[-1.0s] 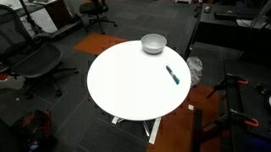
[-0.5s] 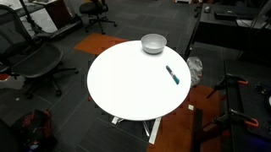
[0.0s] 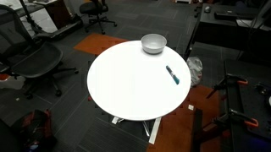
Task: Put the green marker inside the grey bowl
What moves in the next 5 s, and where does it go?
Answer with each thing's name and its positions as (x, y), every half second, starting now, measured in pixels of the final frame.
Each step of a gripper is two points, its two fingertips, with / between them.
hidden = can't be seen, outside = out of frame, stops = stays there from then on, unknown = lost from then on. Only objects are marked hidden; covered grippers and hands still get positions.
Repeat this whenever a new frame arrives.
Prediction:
gripper: (264, 18)/(256, 34) (237, 28)/(223, 40) (217, 40)/(202, 50) (204, 49)/(189, 57) (197, 53)/(181, 60) (188, 58)/(174, 64) (184, 62)/(170, 68) (180, 66)/(166, 70) (179, 68)/(165, 72) (177, 69)/(166, 73) (170, 71)/(167, 72)

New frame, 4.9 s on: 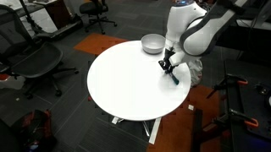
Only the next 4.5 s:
green marker: (172, 75) (171, 74) (171, 58) (165, 42) (161, 39) (157, 38) (153, 37) (152, 44) (152, 46) (152, 46)
gripper: (171, 71)/(167, 72) (170, 69)/(167, 70) (169, 53)/(166, 54) (162, 37)/(159, 38) (157, 28)/(154, 29) (154, 30)/(152, 30) (153, 33)/(150, 33) (155, 32)/(146, 34) (157, 23)/(144, 27) (166, 15)/(151, 20)

